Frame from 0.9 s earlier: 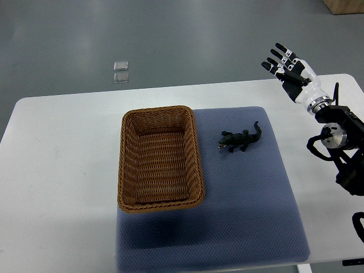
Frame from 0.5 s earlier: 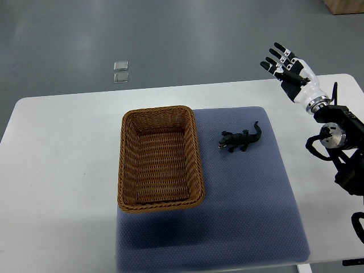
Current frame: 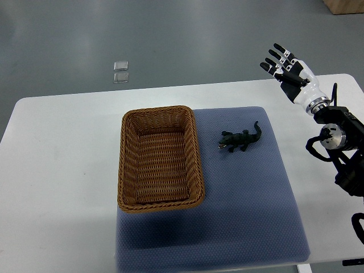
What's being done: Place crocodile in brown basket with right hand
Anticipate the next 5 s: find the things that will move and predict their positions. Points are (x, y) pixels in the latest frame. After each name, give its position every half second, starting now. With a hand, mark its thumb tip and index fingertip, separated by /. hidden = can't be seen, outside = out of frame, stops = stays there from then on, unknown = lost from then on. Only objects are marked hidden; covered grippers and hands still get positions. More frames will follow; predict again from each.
white and black five-fingered robot hand: (276, 75)/(275, 44) (277, 73)/(275, 43) (276, 72)/(273, 41) (272, 77)/(262, 42) (253, 103)/(236, 65) (251, 134)/(217, 104) (247, 148)/(211, 125) (250, 153)/(214, 134) (251, 151)/(216, 134) (252, 151)/(216, 137) (252, 150)/(220, 137)

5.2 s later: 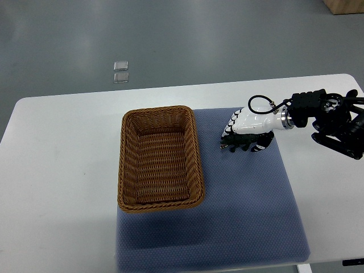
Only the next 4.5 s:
dark green toy crocodile: (242, 139) (243, 137) (243, 135) (223, 119) (205, 119) (188, 144) (172, 169) (166, 179) stops
white and black five-fingered robot hand: (253, 150)/(222, 138) (253, 146)/(224, 135) (254, 142)/(225, 133) (235, 126)/(206, 113) (216, 121)/(185, 104) (197, 129)/(161, 110) (177, 138)/(138, 116) (186, 105)/(163, 66) (221, 80)/(213, 37) (260, 77)/(257, 46)

